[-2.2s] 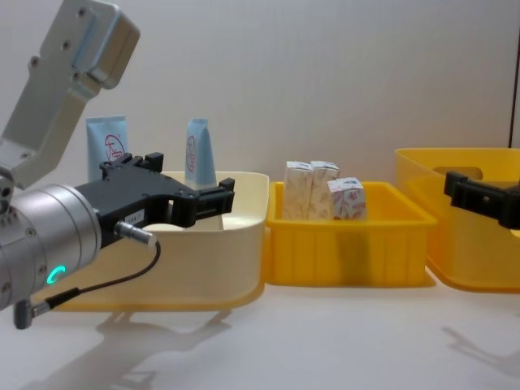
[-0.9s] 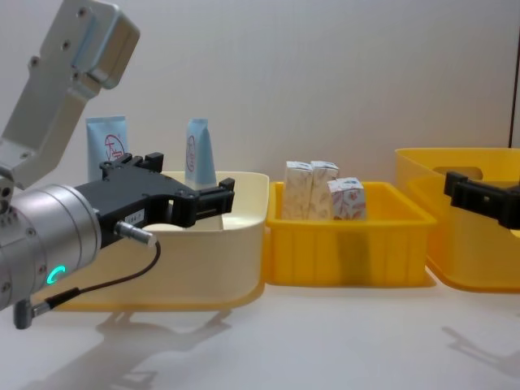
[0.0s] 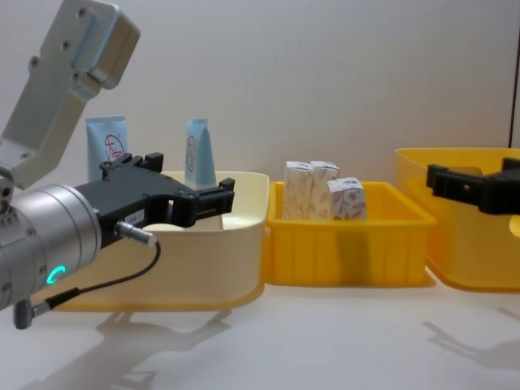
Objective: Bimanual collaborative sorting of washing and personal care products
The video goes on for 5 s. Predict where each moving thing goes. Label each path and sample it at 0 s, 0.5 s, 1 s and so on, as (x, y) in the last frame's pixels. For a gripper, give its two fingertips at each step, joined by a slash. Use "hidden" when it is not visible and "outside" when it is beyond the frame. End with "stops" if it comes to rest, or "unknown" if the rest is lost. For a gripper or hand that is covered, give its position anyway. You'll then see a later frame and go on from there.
red floral tissue pack: (349, 215) (349, 215) (349, 215) (349, 215) (349, 215) (349, 215) (349, 215) (349, 215) (353, 215) (358, 215) (359, 215)
right gripper: (431, 176)/(506, 169) (392, 163)/(459, 157) (361, 165)/(420, 154) (331, 166)/(382, 151) (320, 180)/(380, 164) (313, 189)/(378, 174) (311, 193)/(379, 179) (312, 197)/(381, 184) (320, 200)/(378, 191) (330, 199)/(372, 194) (331, 199)/(371, 194)

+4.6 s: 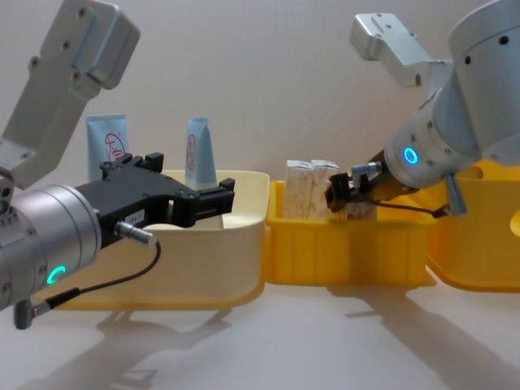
red floral tissue pack: (359, 215) (359, 215) (359, 215) (361, 191) (365, 152) (368, 112) (415, 83) (478, 74) (488, 106) (491, 124) (494, 142)
right gripper: (331, 199)/(371, 194) (331, 199)/(371, 194) (331, 199)/(371, 194) (336, 171)/(375, 167) (342, 125)/(380, 121) (349, 78)/(386, 76) (397, 47)/(433, 45) (458, 38)/(495, 36) (466, 71)/(504, 68) (469, 91)/(508, 87) (472, 111)/(511, 106)

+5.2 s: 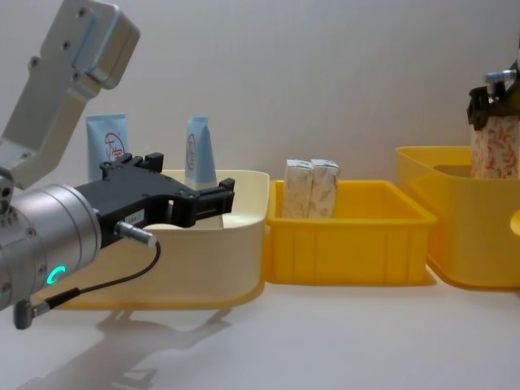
red floral tissue pack: (495, 146) (491, 159) (474, 205) stops
left gripper: (157, 163)/(228, 193) (157, 163)/(228, 193) (158, 163)/(229, 193) (166, 165)/(235, 195) (165, 160)/(231, 189) (166, 156)/(229, 185) (169, 158)/(229, 186) (172, 161)/(228, 188) (178, 165)/(223, 187) (184, 170)/(219, 185) (190, 172)/(214, 183)
right gripper: (473, 115)/(512, 110) (470, 118)/(514, 112) (459, 122)/(518, 112) stops

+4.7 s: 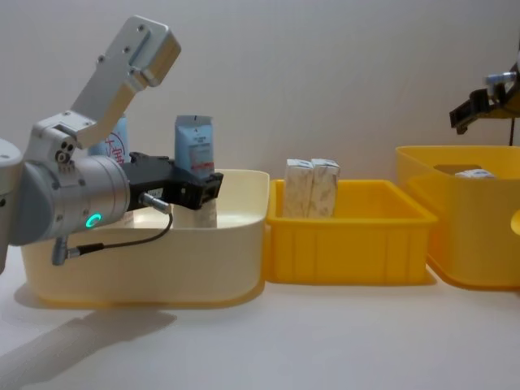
blue and white tube: (195, 195) (194, 195) (194, 195) (193, 195) (193, 195) (192, 185) (188, 161) (184, 136) (159, 74) (141, 44) (143, 37)
left gripper: (186, 171)/(217, 184) (192, 173)/(213, 182) (193, 173)/(212, 181) (193, 173)/(211, 181) (193, 173)/(211, 181) (192, 163)/(210, 171) (189, 138)/(207, 144) (186, 112)/(205, 118) (158, 41)/(176, 46) (132, 6)/(151, 6) (128, 0)/(146, 0)
right gripper: (456, 121)/(518, 111) (456, 121)/(518, 111) (456, 121)/(518, 111) (456, 121)/(518, 111) (456, 121)/(518, 111) (456, 121)/(518, 111) (456, 121)/(518, 111) (456, 121)/(518, 111) (449, 118)/(518, 111) (418, 99)/(486, 90) (376, 78)/(428, 68)

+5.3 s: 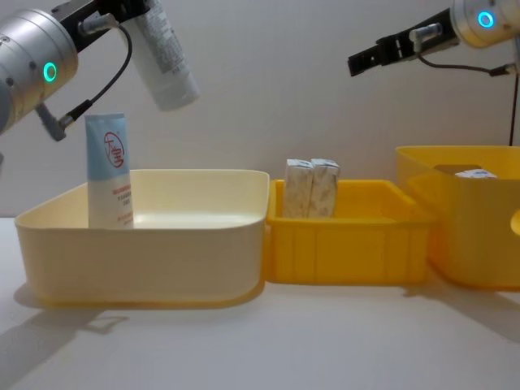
blue and white tube: (148, 35) (155, 27) (165, 23) (170, 26) (174, 30) (173, 32) (172, 36) (173, 40) (173, 44) (174, 49) (174, 49)
left gripper: (128, 0)/(146, 0) (133, 0)/(151, 0) (144, 0)/(162, 0) (150, 0)/(167, 0) (154, 0)/(171, 0) (153, 0)/(170, 0) (153, 0)/(170, 0) (155, 0)/(172, 2) (156, 3)/(173, 5) (158, 6)/(175, 9) (158, 6)/(175, 9)
right gripper: (351, 67)/(392, 55) (313, 84)/(348, 71) (286, 103)/(323, 68) (252, 93)/(291, 68) (226, 90)/(266, 70) (229, 108)/(269, 81) (234, 105)/(271, 81) (224, 114)/(260, 91) (212, 113)/(250, 90) (199, 113)/(237, 89) (183, 110)/(217, 90)

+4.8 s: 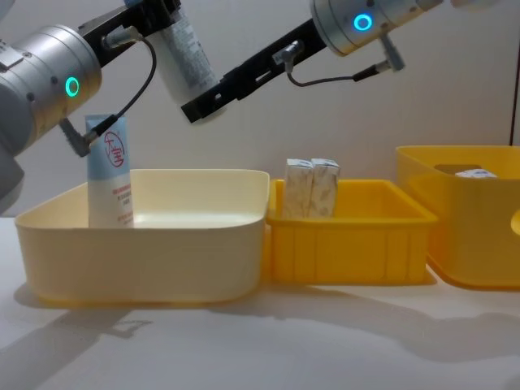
blue and white tube: (175, 49) (174, 50) (173, 51) (172, 51) (171, 51) (177, 49) (216, 41) (288, 27) (371, 11) (433, 71) hidden
left gripper: (158, 6)/(175, 9) (158, 6)/(175, 9) (157, 7)/(174, 10) (157, 7)/(174, 10) (152, 5)/(178, 8) (139, 2)/(191, 2) (131, 0)/(198, 0) stops
right gripper: (186, 113)/(225, 89) (178, 106)/(206, 91) (173, 102)/(192, 93) (172, 102)/(189, 93) (171, 101)/(188, 92) (179, 100)/(196, 91) (221, 93)/(237, 85) (295, 77)/(313, 69) (380, 58)/(401, 50) (451, 69)/(479, 59) (475, 97)/(505, 89)

